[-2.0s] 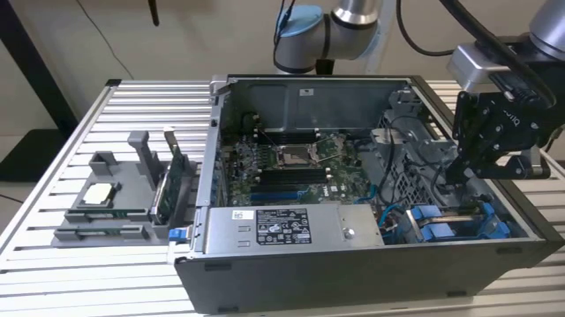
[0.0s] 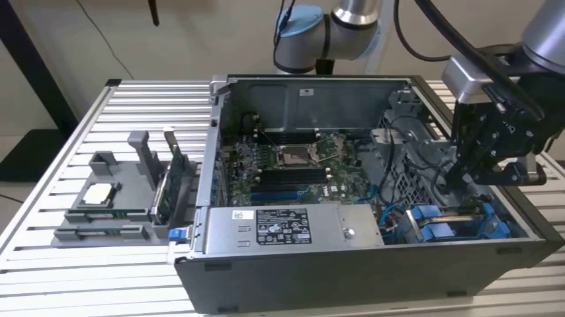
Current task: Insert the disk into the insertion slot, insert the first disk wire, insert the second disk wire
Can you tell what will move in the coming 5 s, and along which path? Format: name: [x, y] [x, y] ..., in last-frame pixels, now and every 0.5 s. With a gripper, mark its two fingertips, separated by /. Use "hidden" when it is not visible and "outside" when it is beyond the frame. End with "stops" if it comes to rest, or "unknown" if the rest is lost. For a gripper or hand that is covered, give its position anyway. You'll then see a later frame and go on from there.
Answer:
gripper: [453, 181]/[456, 185] [454, 182]/[456, 186] [455, 185]/[457, 189] [456, 187]/[458, 190] [457, 188]/[460, 192] [457, 188]/[460, 192] [458, 190]/[460, 194] [457, 194]/[460, 198] stops

